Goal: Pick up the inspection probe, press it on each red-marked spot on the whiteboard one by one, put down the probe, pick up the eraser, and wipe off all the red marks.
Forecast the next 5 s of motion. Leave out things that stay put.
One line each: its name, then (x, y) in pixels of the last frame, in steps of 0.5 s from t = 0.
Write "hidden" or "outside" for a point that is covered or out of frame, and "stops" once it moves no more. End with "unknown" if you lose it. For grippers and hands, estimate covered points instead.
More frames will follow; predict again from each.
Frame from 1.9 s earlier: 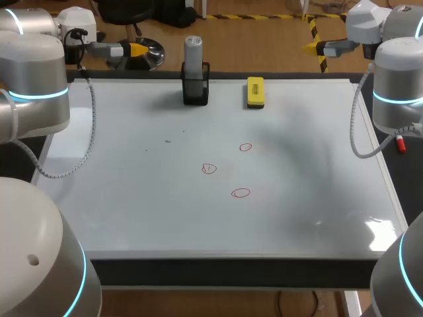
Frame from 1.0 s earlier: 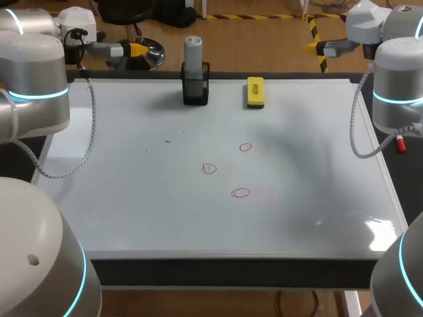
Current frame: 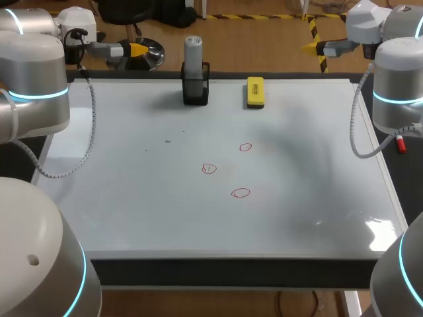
robot's left gripper: (124, 41) (124, 41) (130, 39) (150, 36) (172, 42) (186, 51) (194, 57) (199, 63) (203, 61) stops

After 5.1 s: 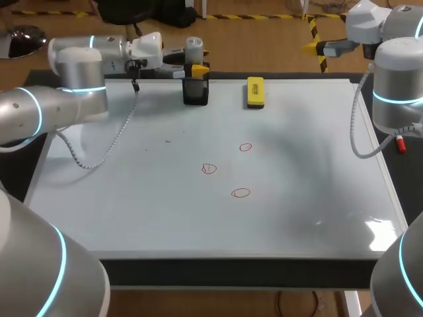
grey inspection probe: (194, 67) (194, 63) (192, 54) (191, 40) (187, 28) (183, 33) (174, 52) (163, 73) (152, 94) (145, 102) (143, 104)
robot's left gripper: (204, 60) (204, 56) (202, 45) (200, 31) (198, 17) (193, 20) (190, 43) (172, 70) (160, 85) (153, 90) (149, 92)

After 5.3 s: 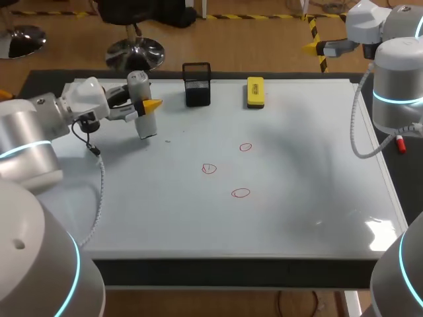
robot's right gripper: (322, 34) (322, 34) (320, 31) (290, 27) (279, 31) (277, 48) (268, 58) (265, 64) (255, 75) (258, 81) (255, 88)

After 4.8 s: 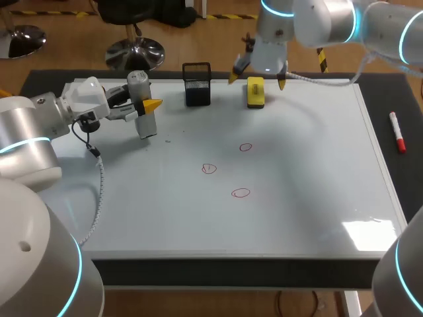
yellow whiteboard eraser: (256, 92) (256, 92) (256, 92) (256, 92) (258, 92) (265, 82) (275, 68) (296, 65) (319, 67) (338, 74) (343, 77)
robot's right gripper: (257, 86) (255, 89) (256, 91) (258, 91) (258, 89) (261, 80) (274, 64) (299, 57) (325, 65) (345, 73) (350, 75)

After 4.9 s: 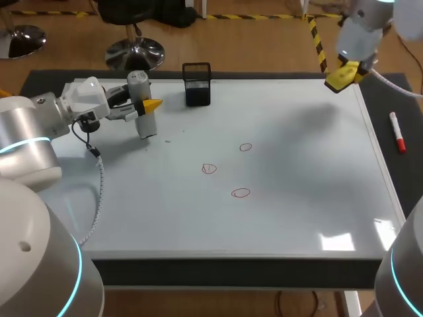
grey inspection probe: (142, 105) (142, 105) (143, 104) (160, 108) (177, 118) (192, 129) (201, 136) (201, 136) (198, 132) (179, 113) (154, 100)
robot's left gripper: (150, 92) (150, 92) (150, 92) (168, 94) (197, 108) (209, 121) (213, 129) (214, 129) (210, 122) (189, 101) (159, 88)

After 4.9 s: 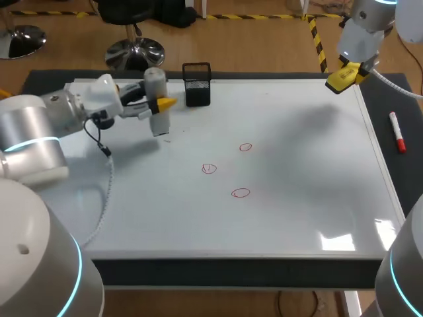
grey inspection probe: (157, 102) (140, 93) (134, 89) stops
yellow whiteboard eraser: (344, 77) (344, 77) (344, 77) (342, 78) (336, 84) (299, 99) (263, 117) (230, 137) (208, 153) (196, 166) (197, 170)
robot's left gripper: (165, 89) (144, 78) (141, 76) stops
robot's right gripper: (350, 75) (350, 75) (350, 75) (350, 75) (342, 82) (305, 98) (264, 112) (232, 131) (207, 146) (196, 158) (196, 164)

